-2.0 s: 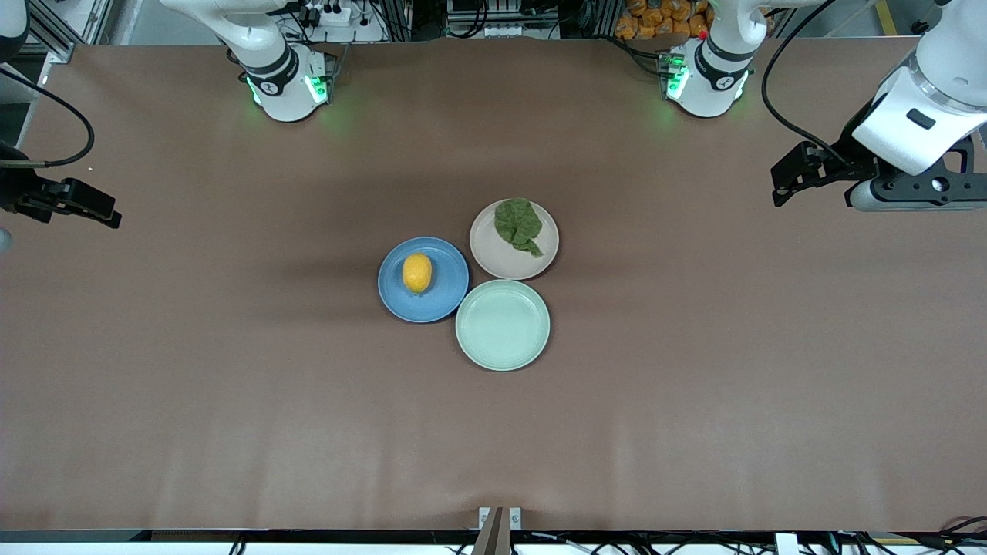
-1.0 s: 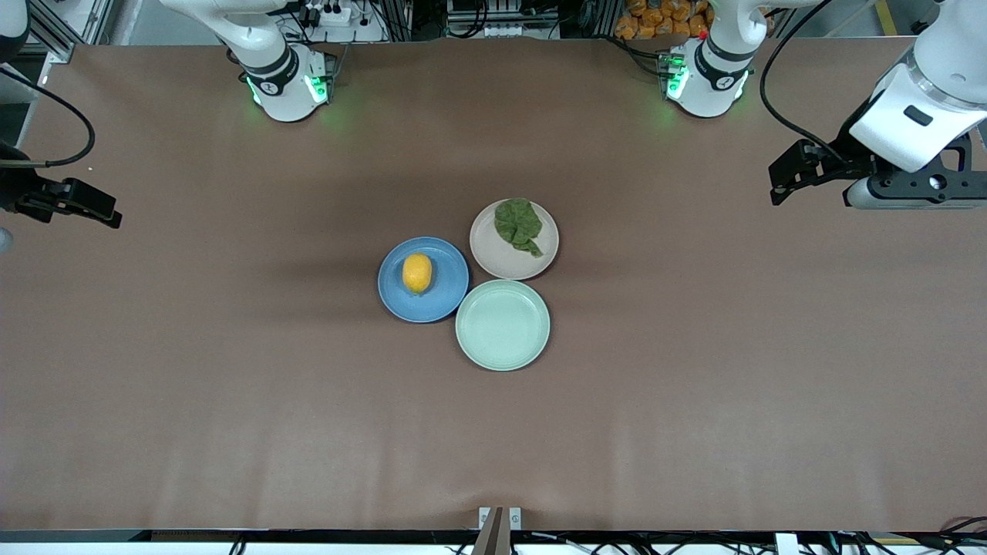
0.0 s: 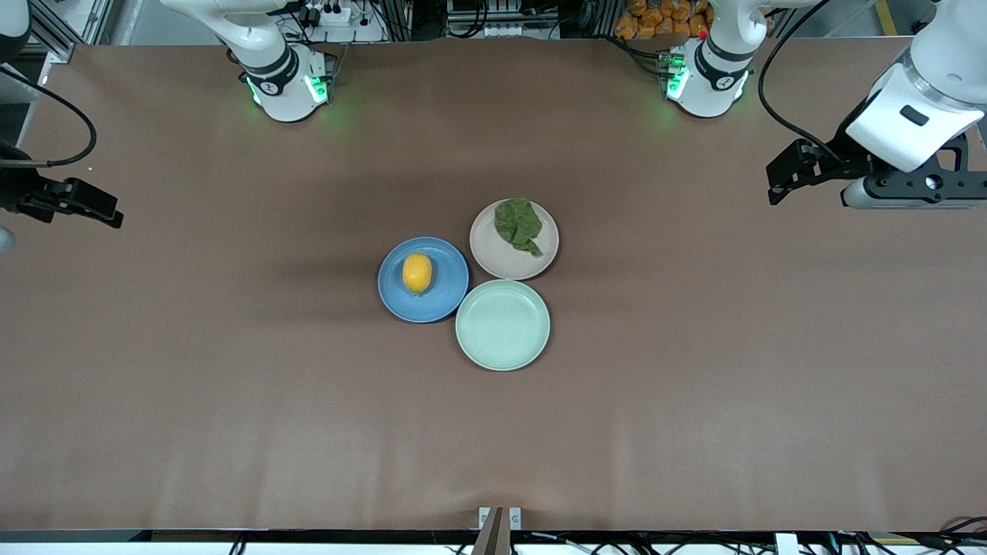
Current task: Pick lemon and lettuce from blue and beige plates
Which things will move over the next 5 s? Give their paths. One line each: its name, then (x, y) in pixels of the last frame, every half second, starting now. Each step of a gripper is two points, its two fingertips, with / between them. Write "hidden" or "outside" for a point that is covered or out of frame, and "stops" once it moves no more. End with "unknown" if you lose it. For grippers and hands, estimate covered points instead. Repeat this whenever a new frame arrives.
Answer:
robot's left gripper: (773, 200)/(840, 201) (762, 199)/(828, 201) (749, 198)/(814, 202) (723, 198)/(788, 204) (700, 197)/(763, 205) (674, 199)/(735, 205) (655, 200)/(715, 205) (653, 201)/(712, 206) (657, 205)/(717, 209) (672, 212)/(733, 215) (702, 228)/(764, 228)
robot's right gripper: (55, 217)/(119, 222) (56, 217)/(119, 222) (56, 217)/(119, 222) (58, 216)/(121, 221) (66, 217)/(129, 221) (92, 218)/(152, 219) (115, 220)/(175, 217) (139, 229)/(196, 226) (148, 232)/(205, 228) (153, 233)/(209, 228) (143, 233)/(199, 230)

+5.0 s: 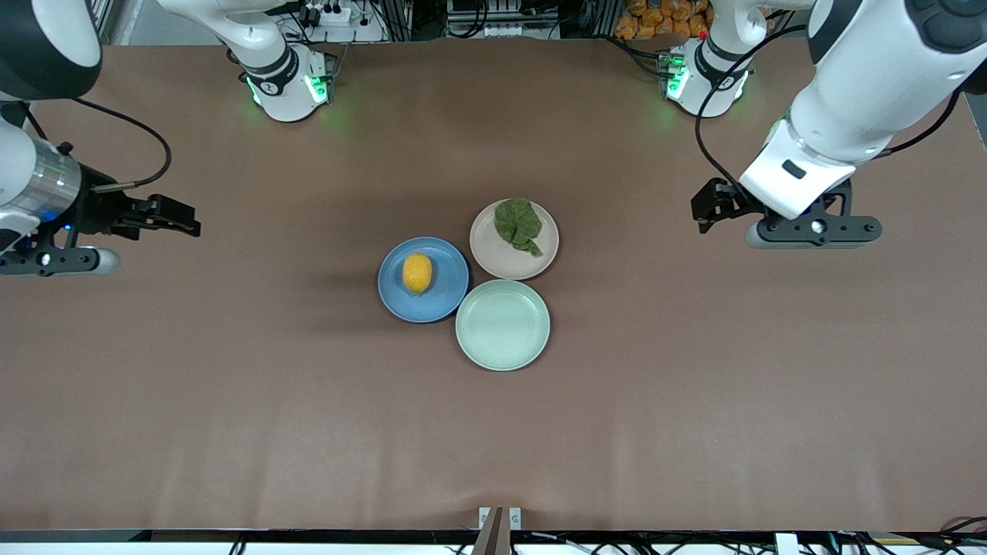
robot's left gripper: (703, 229)/(766, 228) (724, 230)/(789, 234) (726, 230)/(791, 234) (730, 229)/(795, 232) (726, 227)/(791, 231) (668, 222)/(729, 228) (590, 210)/(646, 213) (547, 211)/(598, 213) (524, 213)/(570, 214) (512, 228)/(553, 228) (508, 234)/(548, 233)
robot's right gripper: (141, 233)/(197, 230) (109, 232)/(166, 232) (78, 222)/(137, 225) (63, 206)/(123, 208) (65, 202)/(125, 204) (59, 202)/(120, 204) (69, 207)/(130, 207) (114, 223)/(172, 223) (177, 241)/(232, 244) (236, 255)/(287, 262) (279, 258)/(326, 270)

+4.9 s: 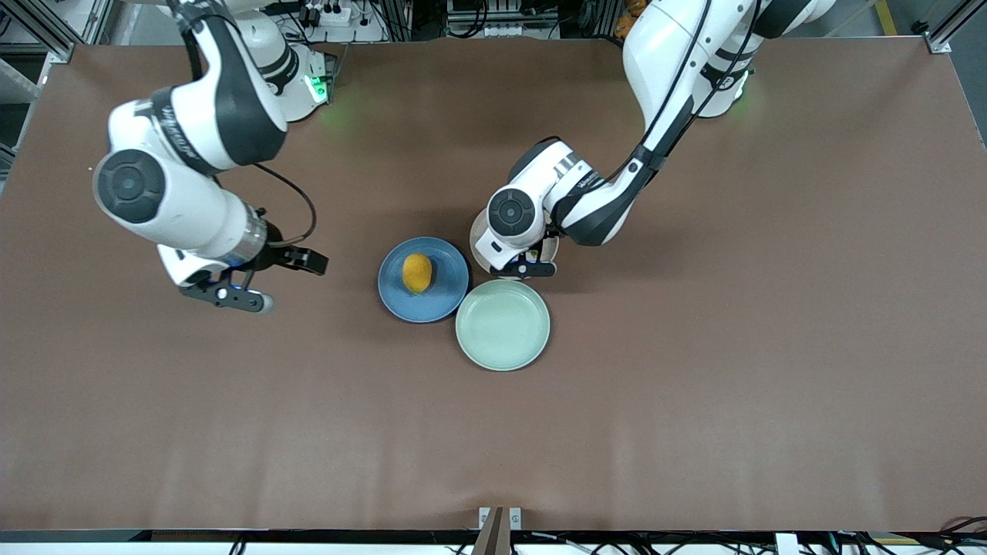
yellow lemon: (416, 273) (416, 273) (416, 273) (416, 273) (416, 273) (416, 273) (416, 273) (416, 273) (414, 274) (388, 279) (328, 284)
green lettuce leaf: hidden hidden hidden (518, 231) (517, 231) hidden hidden hidden (614, 306) (666, 322) (697, 333)
robot's left gripper: (508, 233)/(548, 233) (506, 231)/(545, 231) (503, 228)/(540, 229) (507, 227)/(532, 228) (516, 228)/(519, 228) (506, 231)/(508, 231) (501, 237)/(503, 236) (538, 269)/(540, 269) (602, 307)/(604, 307) (667, 328)/(669, 328) (706, 342)/(709, 342)
robot's right gripper: (273, 258)/(321, 269) (320, 258)/(364, 272) (359, 255)/(399, 269) (375, 262)/(414, 275) (392, 265)/(430, 277) (396, 270)/(433, 281) (401, 270)/(437, 282) (403, 272)/(437, 282) (406, 277)/(430, 284) (383, 280)/(408, 287) (321, 288)/(349, 292)

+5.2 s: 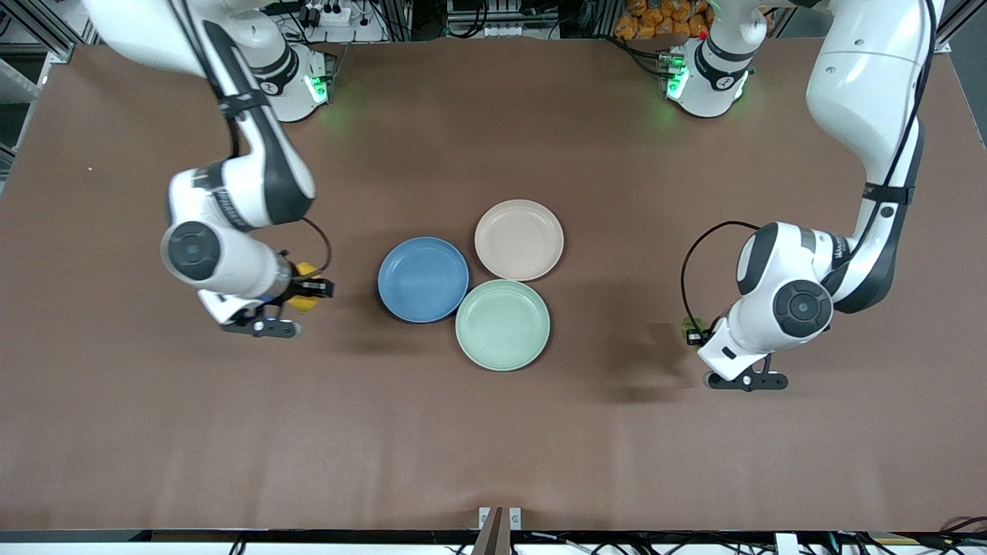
yellow lemon: (302, 287) (240, 288) (213, 290) (220, 291) (234, 290) (237, 288) stops
green lettuce leaf: (711, 338) (700, 347) (694, 354) stops
robot's left gripper: (707, 345)/(709, 345) (696, 347)/(723, 347) (685, 350)/(730, 350) (675, 338)/(722, 336) (688, 296)/(734, 295) (706, 264)/(754, 263) (726, 275)/(780, 274) (746, 244)/(806, 243) (752, 210)/(815, 210) (760, 206)/(824, 206) (765, 193)/(829, 191)
robot's right gripper: (291, 290)/(320, 292) (225, 292)/(256, 290) (202, 293)/(232, 290) (209, 297)/(238, 294) (224, 295)/(252, 292) (225, 294)/(252, 291) (232, 297)/(257, 294) (234, 299)/(261, 296) (225, 298)/(264, 293) (200, 292)/(242, 288) (152, 281)/(199, 278)

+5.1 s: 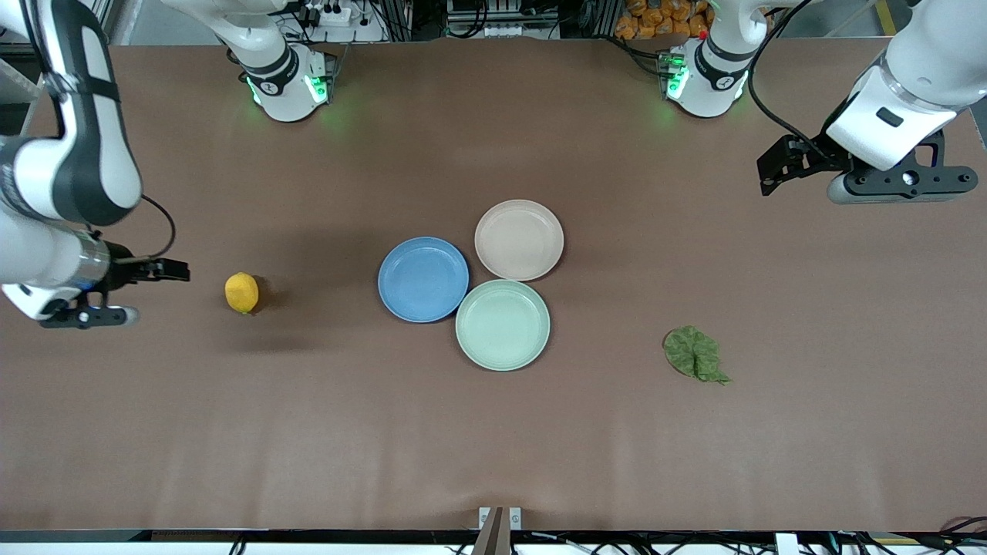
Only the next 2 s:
robot's right gripper: (138, 278)/(187, 276) (94, 246)/(148, 243) (59, 205)/(120, 201) (32, 178)/(98, 175) (31, 179)/(97, 175)

